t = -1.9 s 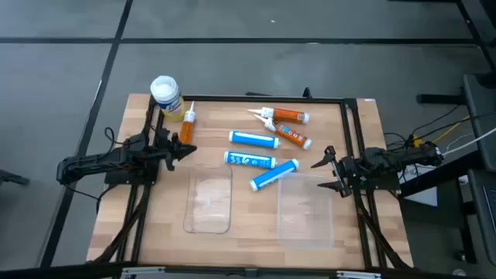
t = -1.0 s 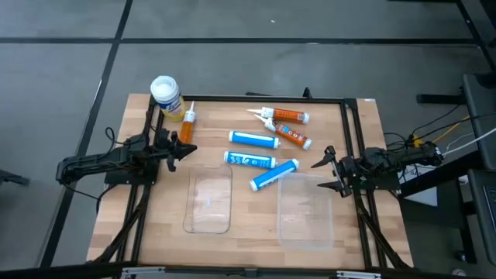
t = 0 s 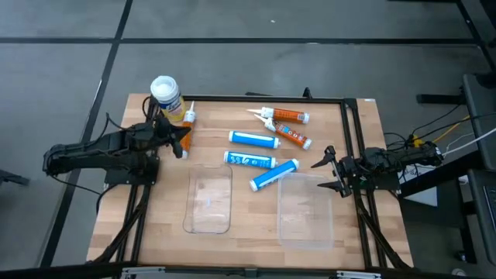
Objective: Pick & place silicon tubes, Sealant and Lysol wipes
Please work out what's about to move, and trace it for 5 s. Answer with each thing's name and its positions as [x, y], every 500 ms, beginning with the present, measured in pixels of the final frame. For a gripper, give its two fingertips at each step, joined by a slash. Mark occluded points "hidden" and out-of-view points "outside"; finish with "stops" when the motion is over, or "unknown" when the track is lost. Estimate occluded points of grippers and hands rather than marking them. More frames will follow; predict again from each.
robot's left gripper: [191, 128]/[191, 129] [192, 121]/[195, 124] [189, 129]/[197, 136] [190, 130]/[200, 135] [186, 129]/[198, 133] [184, 130]/[196, 136] [180, 132]/[195, 137] [176, 133]/[191, 138] [179, 136]/[194, 140] stops

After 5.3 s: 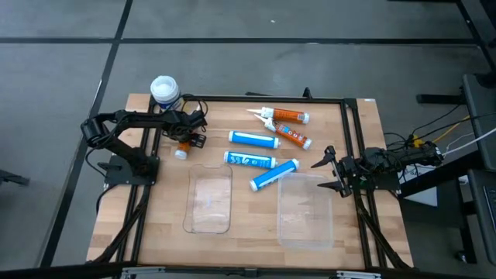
orange sealant tube with white nozzle: [188, 133] [190, 134] [194, 131] [199, 122] [208, 110] [221, 105] [227, 114] [225, 131] [224, 148] [213, 164] [201, 176]
robot's left gripper: [184, 139]/[192, 142] [185, 140]/[193, 144] [188, 137]/[196, 141] [195, 128]/[204, 131] [206, 116]/[213, 119] [223, 111]/[228, 116] [232, 120]/[234, 126] [235, 136]/[237, 143] [231, 155]/[232, 163] [220, 175]/[220, 184] [205, 181]/[206, 191]

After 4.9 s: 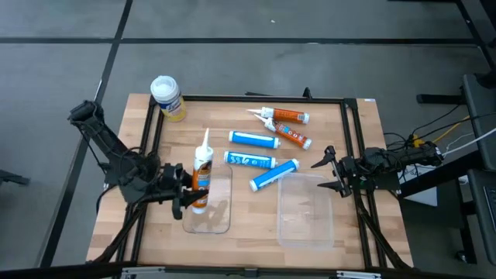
orange sealant tube with white nozzle: [201, 176] [197, 177] [207, 180] [215, 183] [219, 188] [222, 191] [223, 189] [225, 188] [227, 187] stops
small clear plastic container: [208, 199] [208, 199] [208, 199] [208, 199] [208, 199] [208, 199] [210, 196] [211, 193] [212, 190] stops
robot's left gripper: [208, 181]/[208, 191] [204, 181]/[206, 190] [213, 185]/[217, 193] [220, 189]/[224, 195] [223, 195]/[227, 199] [225, 198]/[230, 201] [224, 194]/[230, 196] stops

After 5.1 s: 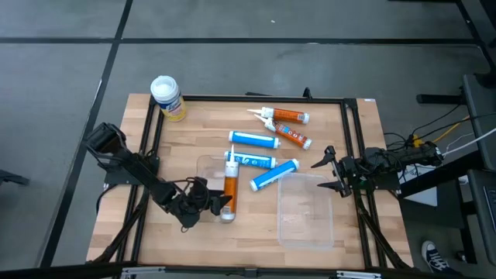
robot's left gripper: [226, 192]/[233, 197] [225, 187]/[232, 194] [225, 176]/[232, 186] [230, 173]/[235, 186] [237, 161]/[241, 175] [234, 133]/[242, 147] [243, 124]/[250, 137] [255, 119]/[260, 133] [256, 129]/[257, 143] [251, 131]/[251, 144] [251, 133]/[251, 146]

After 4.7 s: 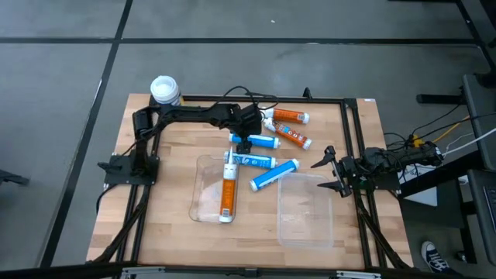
blue silicone tube: [253, 139] [253, 139] [253, 139] [253, 139] [253, 139] [253, 140] [253, 140] [253, 140] [253, 138] [256, 134] [258, 130]

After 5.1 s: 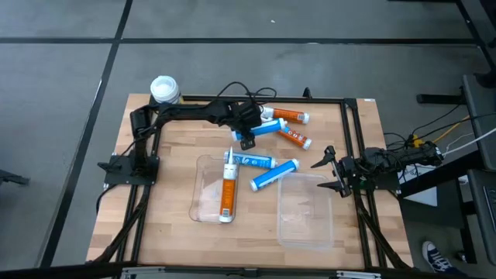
blue silicone tube: [259, 129] [261, 122] [267, 111] [275, 109] [283, 122] [292, 135] [289, 165] [288, 176] [290, 168] [286, 156] [280, 143]
robot's left gripper: [252, 128]/[254, 137] [254, 123]/[257, 132] [262, 110]/[266, 119] [270, 107]/[275, 115] [278, 113]/[283, 122] [288, 136]/[290, 147] [290, 174]/[288, 185] [289, 183]/[286, 194] [293, 175]/[292, 185] [290, 162]/[292, 171] [284, 148]/[289, 155]

